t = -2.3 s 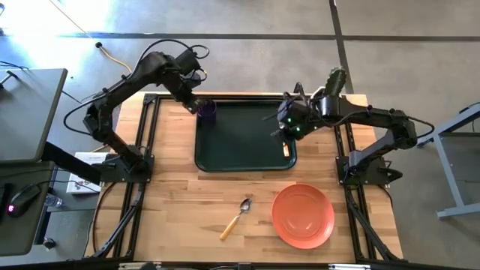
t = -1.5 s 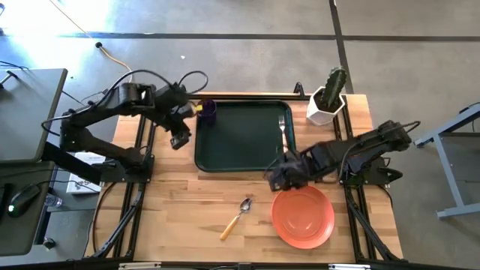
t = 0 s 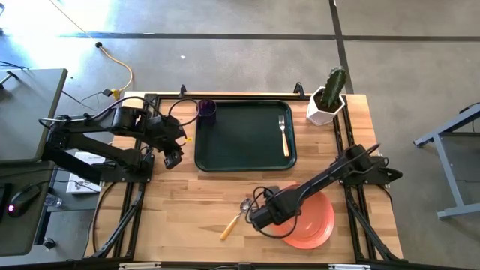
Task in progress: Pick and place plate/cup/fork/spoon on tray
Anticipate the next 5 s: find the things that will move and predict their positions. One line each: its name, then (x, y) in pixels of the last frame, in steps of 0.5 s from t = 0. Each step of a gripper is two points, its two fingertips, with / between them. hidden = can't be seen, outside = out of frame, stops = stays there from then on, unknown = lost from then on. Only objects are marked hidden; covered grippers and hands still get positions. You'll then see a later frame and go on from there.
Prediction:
orange plate: (303, 216) (305, 214) (305, 212) (299, 214) (279, 200) (258, 154) (246, 127) (247, 137) (239, 139) stops
robot's right gripper: (269, 215)/(274, 214) (270, 216)/(275, 215) (275, 216)/(276, 216) (268, 220)/(268, 220) (257, 208)/(257, 208) (245, 180)/(245, 180) (245, 157)/(245, 157) (250, 162)/(250, 162) (247, 163)/(247, 163) stops

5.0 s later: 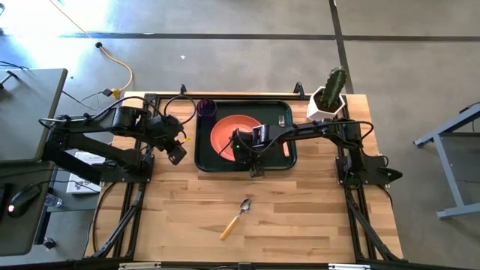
robot's right gripper: (246, 162)/(246, 162) (246, 163)/(246, 160) (241, 164)/(242, 162) (238, 184)/(242, 183) (237, 197)/(244, 199) (233, 210)/(240, 212) (236, 215)/(242, 217) (234, 218)/(240, 220) (233, 219)/(240, 222) (242, 219)/(248, 221) (247, 221)/(248, 221)

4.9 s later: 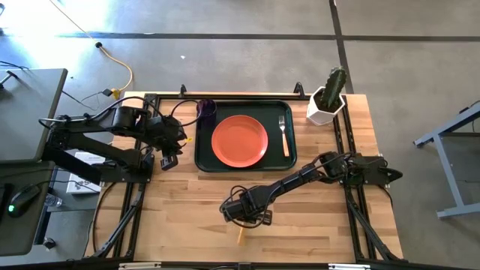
spoon with wooden handle: (244, 221) (245, 221) (242, 210) hidden (251, 146) (255, 135) (261, 121) (267, 127) (273, 133) (278, 138) (276, 137)
robot's right gripper: (247, 221)/(248, 221) (245, 217)/(246, 217) (242, 207)/(243, 207) (244, 178)/(245, 178) (247, 153)/(248, 153) (251, 132)/(251, 132) (257, 114)/(257, 113) (268, 114)/(268, 113) (278, 124)/(278, 124) (276, 138)/(277, 137) (275, 135)/(276, 135)

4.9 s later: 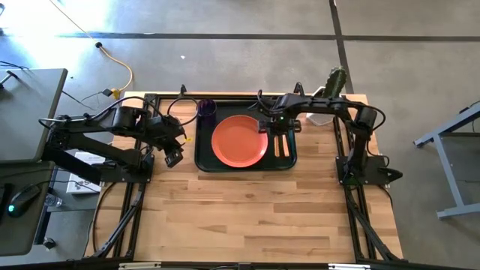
robot's left gripper: (181, 146)/(183, 150) (181, 146)/(182, 150) (181, 146)/(183, 150) (181, 146)/(182, 150) (181, 146)/(182, 150) (179, 143)/(180, 147) (180, 139)/(181, 143) (192, 155)/(191, 159) stops
robot's right gripper: (274, 135)/(275, 135) (274, 136)/(275, 136) (275, 134)/(276, 134) (275, 135)/(277, 135) (274, 135)/(277, 135) (273, 128)/(276, 128) (257, 125)/(260, 125) (250, 134)/(253, 133) (250, 130)/(252, 129) (302, 113)/(303, 109) (320, 133)/(320, 130)

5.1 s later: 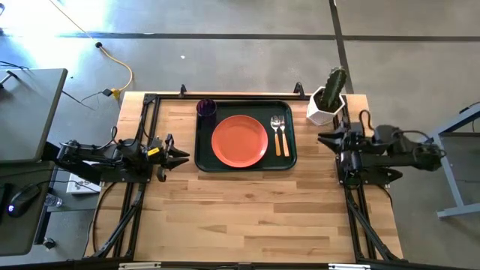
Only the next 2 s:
robot's right gripper: (318, 138)/(318, 135) (303, 149)/(303, 146) stops

